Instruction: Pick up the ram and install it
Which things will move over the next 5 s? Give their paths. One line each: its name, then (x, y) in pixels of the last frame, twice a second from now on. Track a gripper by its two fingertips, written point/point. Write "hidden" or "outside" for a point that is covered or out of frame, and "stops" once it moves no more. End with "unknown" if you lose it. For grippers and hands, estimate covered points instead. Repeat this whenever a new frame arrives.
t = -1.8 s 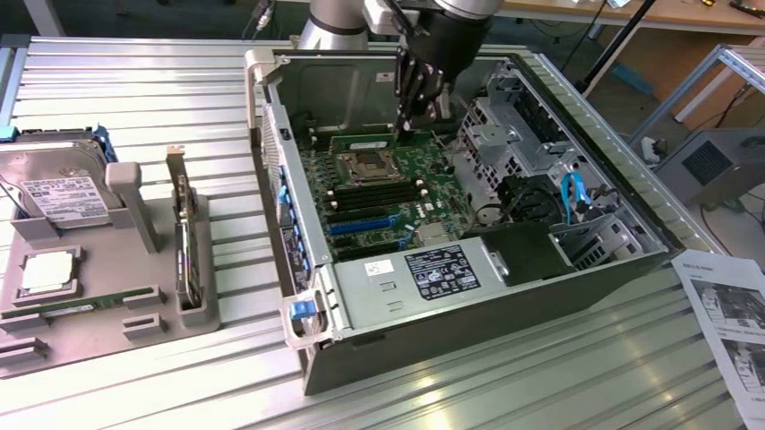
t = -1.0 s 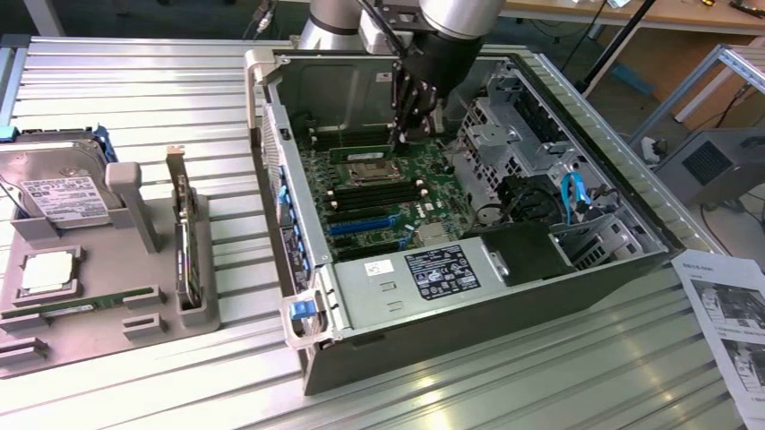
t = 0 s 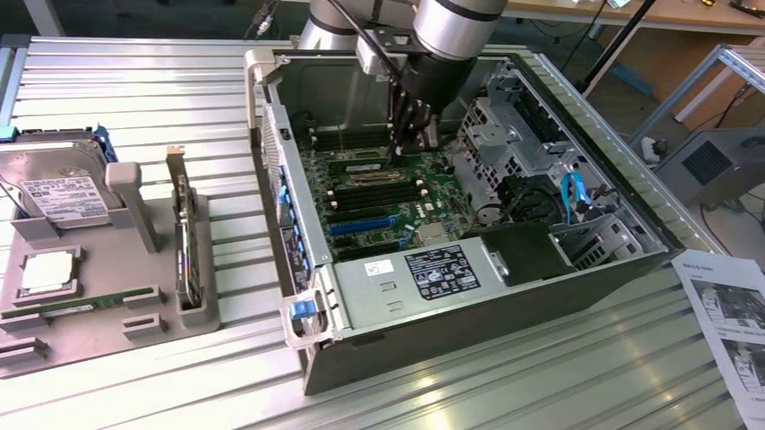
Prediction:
green RAM stick: (365, 165) (366, 165) (368, 165) (371, 167) (374, 168) (376, 170) (376, 173) (375, 176) stops
gripper: (399, 163)/(400, 165) (399, 165)/(400, 166) (408, 164)/(408, 165) (411, 163)/(412, 165) (411, 167)/(411, 168) (410, 169)/(411, 171) (409, 172)/(410, 174) (408, 175)/(409, 177) stops

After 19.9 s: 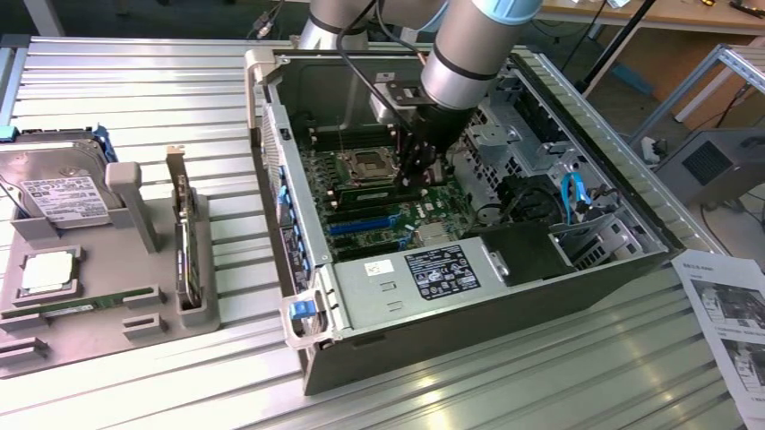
gripper: (408, 193)/(408, 194) (408, 193)/(408, 194) (407, 193)/(408, 195) (407, 194)/(408, 195) (406, 190)/(409, 199) (405, 188)/(410, 200) (406, 186)/(411, 198) (408, 181)/(413, 193) (410, 174)/(415, 186) (412, 168)/(418, 180) (415, 162)/(420, 175)

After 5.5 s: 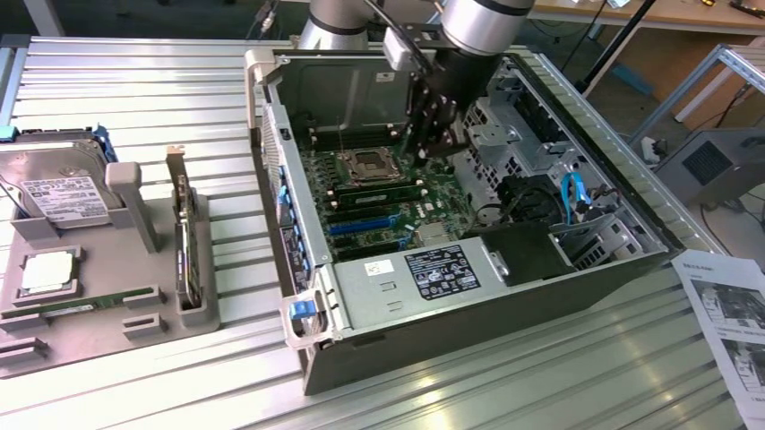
gripper: (417, 157)/(423, 169) (418, 153)/(424, 166) (420, 150)/(426, 162) (421, 148)/(427, 160) (422, 145)/(428, 158) (424, 140)/(430, 152) (425, 137)/(431, 150) stops

